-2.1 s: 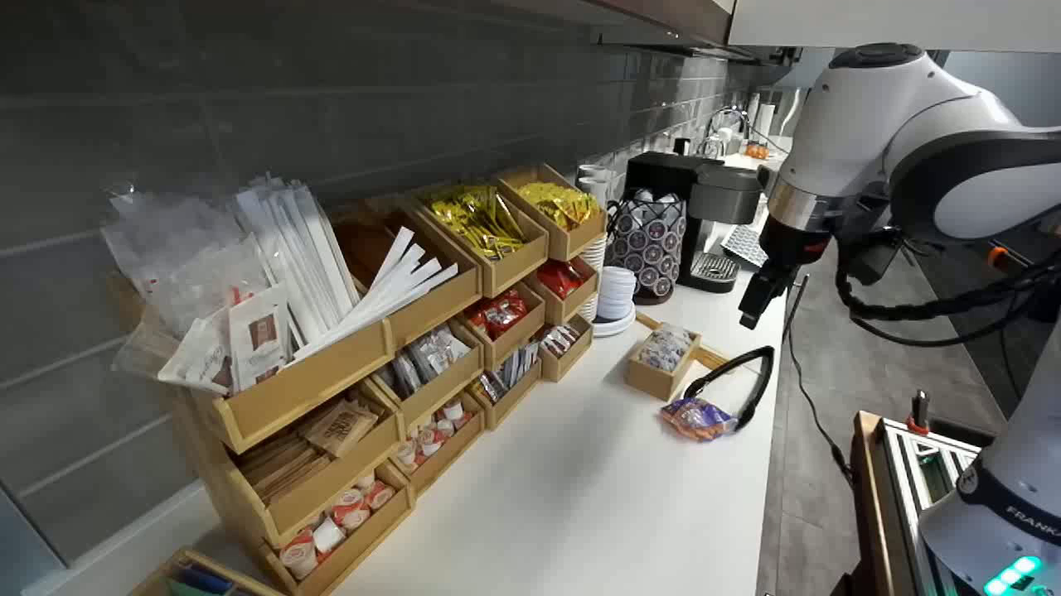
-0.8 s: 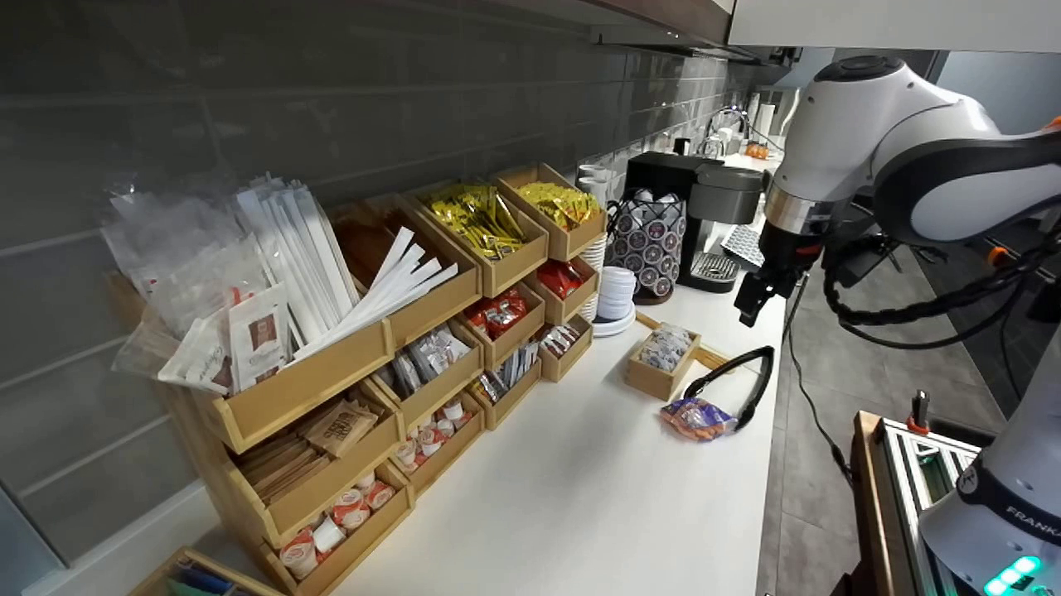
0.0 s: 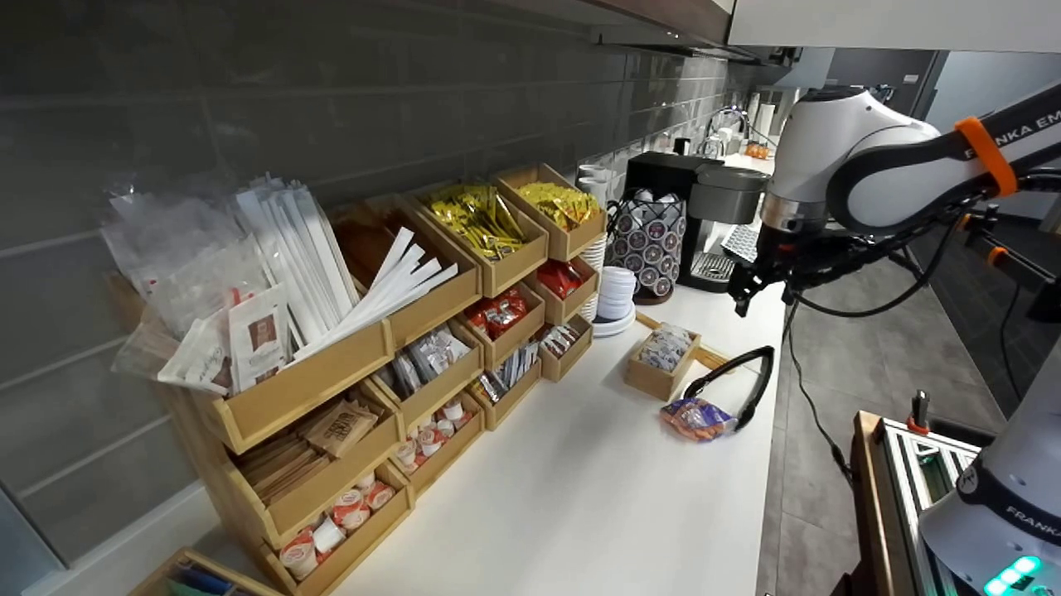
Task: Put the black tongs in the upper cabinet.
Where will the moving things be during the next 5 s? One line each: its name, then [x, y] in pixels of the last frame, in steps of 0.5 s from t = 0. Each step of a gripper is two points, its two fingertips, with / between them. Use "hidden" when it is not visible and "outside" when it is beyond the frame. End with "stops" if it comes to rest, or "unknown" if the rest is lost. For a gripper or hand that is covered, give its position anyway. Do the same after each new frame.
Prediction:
gripper: [784, 302]/[741, 313] [774, 300]/[732, 302] [782, 319]/[739, 321] [787, 330]/[747, 332] [790, 340]/[750, 343] [786, 344]/[745, 347] [768, 357]/[728, 358] [762, 372]/[720, 372] [749, 374]/[707, 369] [743, 375]/[702, 369] [740, 382]/[703, 376]

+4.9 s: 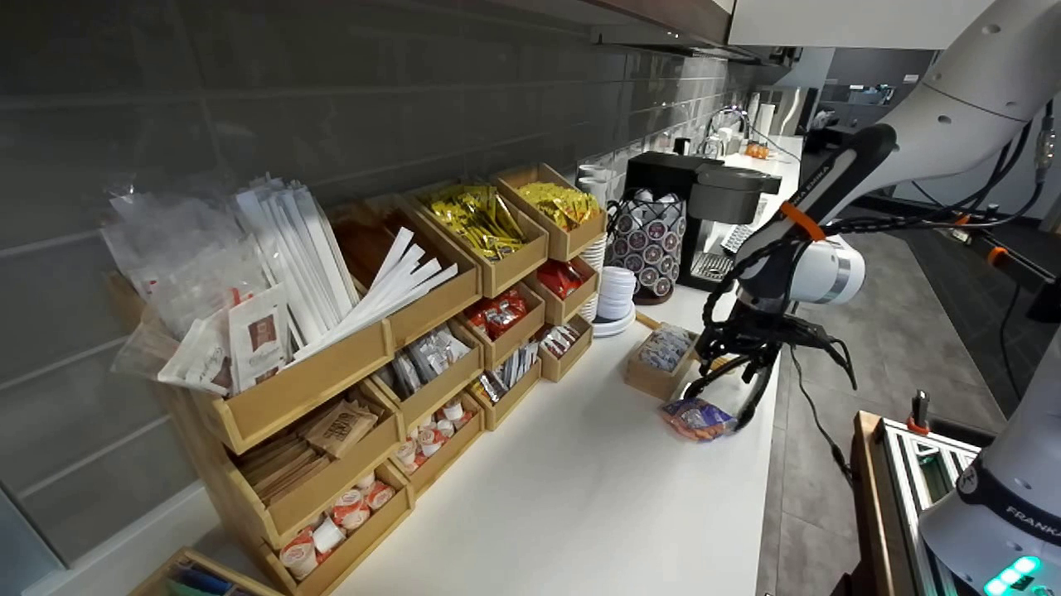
black tongs: [736, 382] [741, 386] [744, 387] [746, 378] [746, 377] [749, 373] [750, 357] [767, 338] [787, 311] [791, 270] [792, 227]
gripper: [743, 381]/[703, 375] [740, 382]/[701, 377] [734, 387]/[707, 383] [720, 383]/[713, 382] [719, 381]/[713, 380] [728, 379]/[722, 378] [730, 362]/[724, 363] [751, 348]/[746, 350] [789, 328]/[785, 331] [814, 289]/[812, 292] [798, 244]/[796, 246]

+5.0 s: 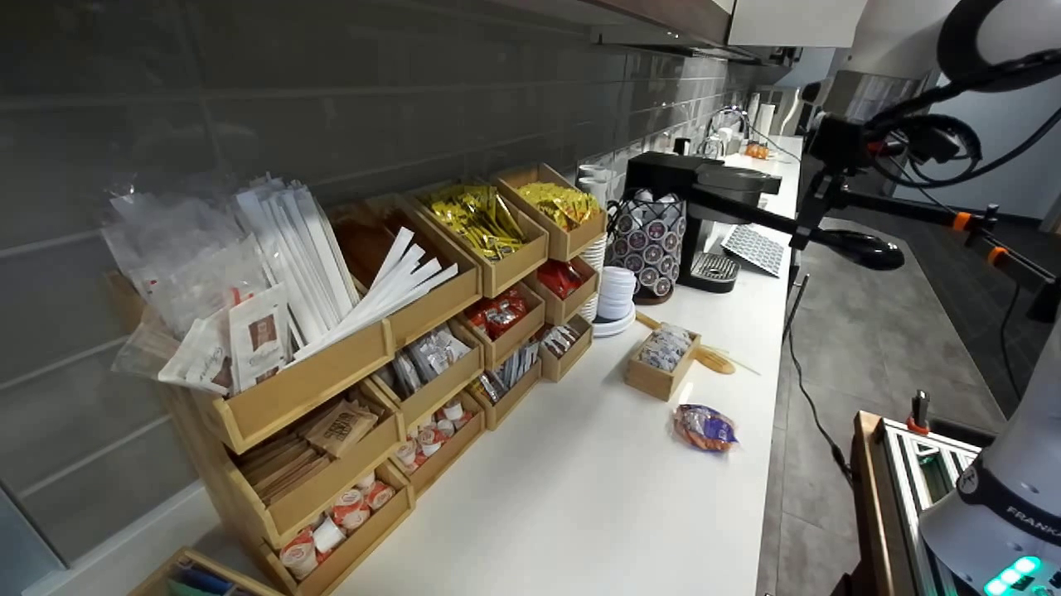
black tongs: [792, 227] [791, 190] [792, 157] [812, 123] [834, 89] [855, 41] [847, 19] [825, 11] [801, 1] [773, 0] hidden
gripper: [798, 244]/[796, 246] [789, 204]/[788, 206] [790, 175]/[788, 177] [803, 131]/[802, 132] [837, 105]/[837, 105] [855, 52]/[855, 51] outside outside outside outside outside

